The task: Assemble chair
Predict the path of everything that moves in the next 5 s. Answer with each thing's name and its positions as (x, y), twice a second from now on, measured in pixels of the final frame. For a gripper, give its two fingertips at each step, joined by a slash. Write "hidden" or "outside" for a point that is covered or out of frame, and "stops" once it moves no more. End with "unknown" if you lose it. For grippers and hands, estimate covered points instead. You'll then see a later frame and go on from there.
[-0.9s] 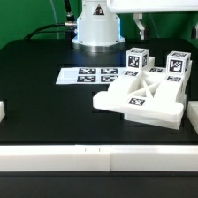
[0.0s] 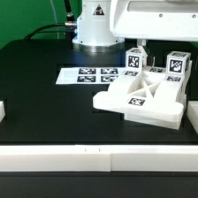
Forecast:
white chair assembly: (147, 92) (147, 92) (147, 92) (148, 92) (148, 92) (150, 92) (154, 94) (156, 95) stops
white tagged cube nut: (178, 63) (179, 63) (179, 63) (180, 63) (180, 63) (181, 64) (183, 65) (184, 65) stops
gripper: (153, 65)/(196, 68) (160, 69)/outside (167, 69)/(191, 71) (171, 69)/(187, 71) (173, 69)/(188, 72) (177, 68)/(186, 73) (180, 68)/(185, 74) (176, 65)/(192, 78) (167, 65)/outside (168, 68)/outside (166, 70)/outside

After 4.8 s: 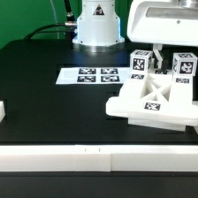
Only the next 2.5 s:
white chair assembly: (156, 95) (154, 94) (153, 94) (150, 92) (143, 88) (143, 90)
white tagged cube nut: (185, 65) (184, 65) (184, 64) (183, 64) (177, 64) (176, 63)
gripper: (168, 69)/outside (167, 71)/outside (176, 71)/(193, 72) (175, 70)/(191, 73) (172, 68)/(185, 73) (163, 67)/(194, 77)

